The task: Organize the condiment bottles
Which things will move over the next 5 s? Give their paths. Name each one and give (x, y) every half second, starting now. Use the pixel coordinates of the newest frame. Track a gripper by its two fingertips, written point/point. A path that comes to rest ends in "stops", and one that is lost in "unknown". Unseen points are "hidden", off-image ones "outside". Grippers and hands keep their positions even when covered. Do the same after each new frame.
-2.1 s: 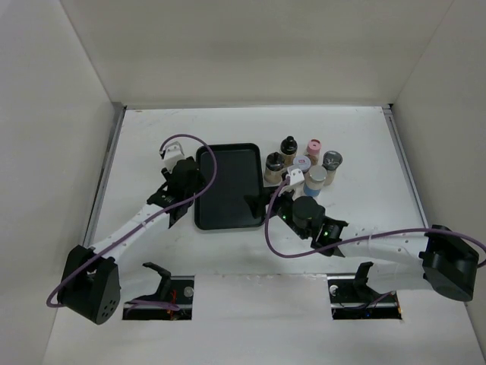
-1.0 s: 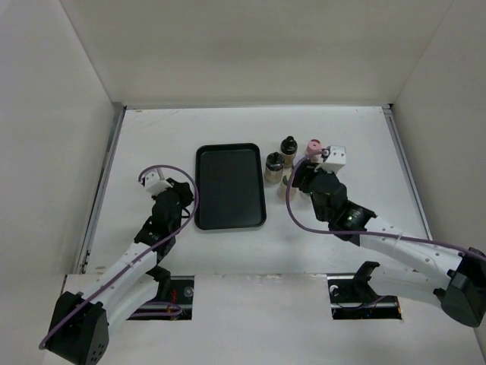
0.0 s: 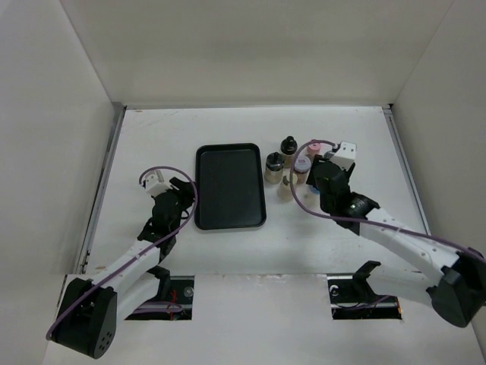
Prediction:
blue-label jar with silver lid: (315, 181) (267, 161) (215, 165) (212, 153) (213, 149) (213, 149) (213, 149) (213, 149) (213, 149) (213, 149) (209, 149)
black-capped bottle of pale powder: (274, 167) (274, 167) (274, 167) (274, 167) hidden (274, 167) (274, 167) (274, 167) (273, 166) (241, 145) (231, 152)
robot's left gripper: (182, 189)/(193, 182) (172, 191)/(182, 183) (172, 195)/(180, 186) (173, 195)/(181, 187) stops
robot's right gripper: (315, 167)/(334, 171) (264, 149)/(284, 147) (199, 159)/(214, 152) (202, 141)/(220, 135) (214, 132)/(234, 126) (260, 147)/(282, 145) (261, 155)/(284, 152) (267, 160)/(283, 158) (267, 154)/(284, 152) (234, 137)/(250, 134) (222, 145)/(238, 141)

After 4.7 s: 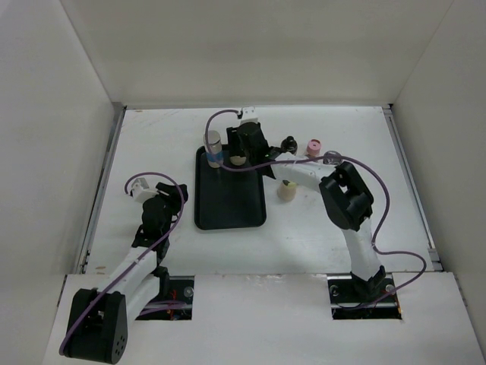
black-capped bottle of pale powder: (238, 151) (226, 152) stops
black-capped bottle of brown spice: (288, 151) (288, 151) (288, 151) (288, 151) (288, 151) (282, 147) (256, 145) (245, 148) stops
robot's right gripper: (231, 143)/(247, 140) (213, 148)/(232, 143) (220, 146)/(242, 141) (273, 136)/(293, 136) (280, 141)/(301, 141) (283, 142)/(299, 142) (249, 136)/(265, 134) (237, 144)/(256, 140) (268, 142)/(273, 141) (280, 169)/(304, 169) (278, 177)/(297, 176)

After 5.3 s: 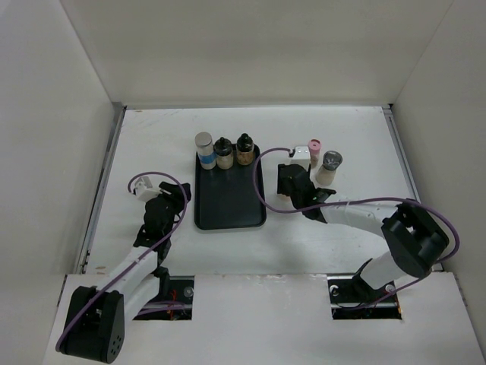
yellow-capped shaker: (287, 187) hidden (223, 170) (216, 170) stops
short sauce jar with white lid: hidden (300, 168) (300, 168) (300, 168) (300, 168) hidden (300, 168) (300, 168) (290, 170) (263, 170) (237, 168)
robot's right gripper: (281, 179)/(295, 178) (248, 162)/(262, 159) (214, 166)/(226, 162) (208, 171)/(229, 163) (281, 157)/(301, 157) (287, 158)/(311, 160) (294, 158)/(317, 161) (296, 160)/(314, 163) (291, 161)/(309, 163) (243, 163)/(260, 160) (228, 161)/(246, 158)

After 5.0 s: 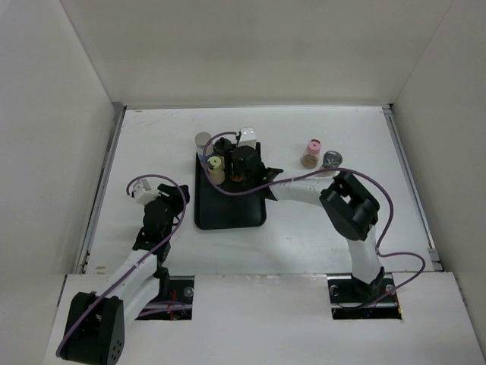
glass grinder with grey top: (329, 167) (329, 167) (329, 167) (329, 167) (312, 170) (268, 180) (213, 188) (205, 192) stops
robot's left gripper: (176, 193)/(185, 185) (177, 193)/(186, 185) (178, 194)/(187, 186) (179, 194)/(188, 187) (178, 193)/(187, 185) (171, 191)/(180, 183) (165, 192)/(174, 183) (164, 193)/(172, 184) (165, 194)/(173, 185) (167, 195)/(176, 186) (170, 194)/(178, 186)
robot's right gripper: (228, 161)/(246, 158) (282, 146)/(289, 146) (321, 148)/(347, 157) (322, 153)/(342, 160) (312, 157)/(330, 162) (254, 172)/(273, 169) (199, 182)/(216, 174) (188, 185)/(210, 175) (245, 152)/(254, 151) (304, 142)/(325, 147) (307, 143)/(320, 146)

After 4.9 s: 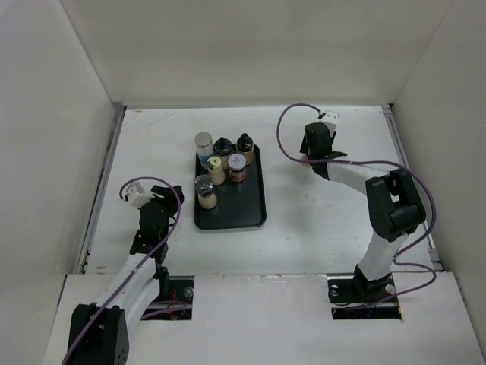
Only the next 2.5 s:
pink-capped shaker: (311, 154) (275, 154) (251, 184) stops
robot's left gripper: (170, 195)/(178, 186) (170, 194)/(178, 185) (170, 195)/(180, 186) (167, 192)/(178, 182) (161, 193)/(173, 181) (159, 191)/(170, 179)
robot's right gripper: (308, 143)/(320, 146) (272, 146)/(286, 146) (244, 176)/(257, 173) (237, 181)/(260, 175) (274, 162)/(297, 166) (272, 163)/(295, 167)

